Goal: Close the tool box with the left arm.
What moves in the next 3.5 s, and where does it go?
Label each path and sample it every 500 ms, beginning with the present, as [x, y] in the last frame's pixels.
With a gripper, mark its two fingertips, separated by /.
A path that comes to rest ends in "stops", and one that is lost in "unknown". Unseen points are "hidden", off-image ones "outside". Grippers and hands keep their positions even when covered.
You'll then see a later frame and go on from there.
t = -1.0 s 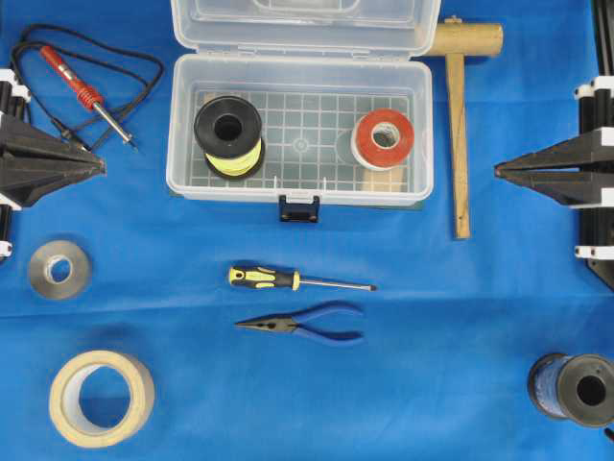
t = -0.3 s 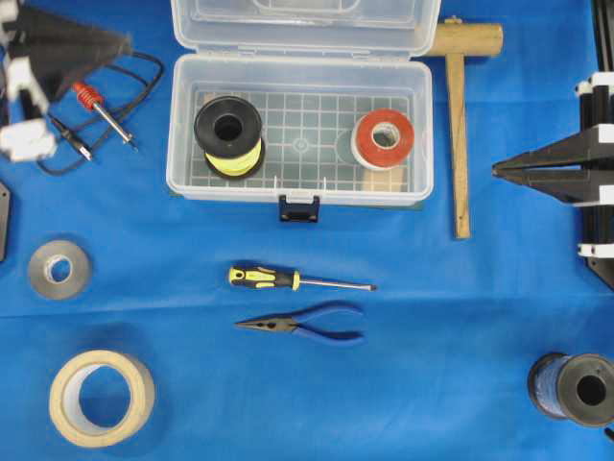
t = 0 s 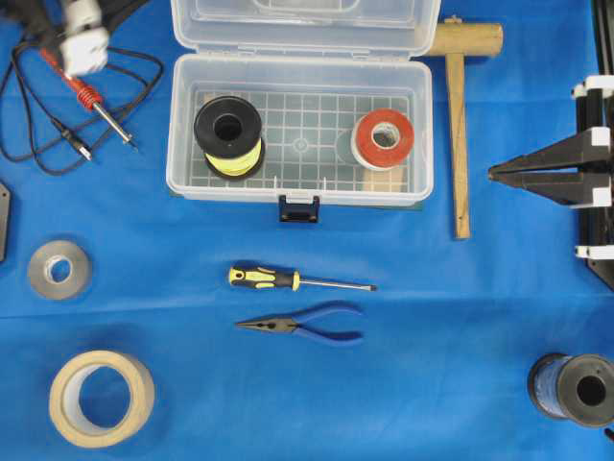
clear plastic tool box: [301, 102] [301, 102] [301, 102] [301, 102] [301, 109] [301, 117] stops
robot's left gripper: outside outside outside outside [230, 7]/[247, 81] [206, 129]/[213, 201] [186, 173]/[183, 249] [106, 165]/[92, 244]
robot's right gripper: [510, 186]/[510, 173] [493, 193]/[492, 181] stops

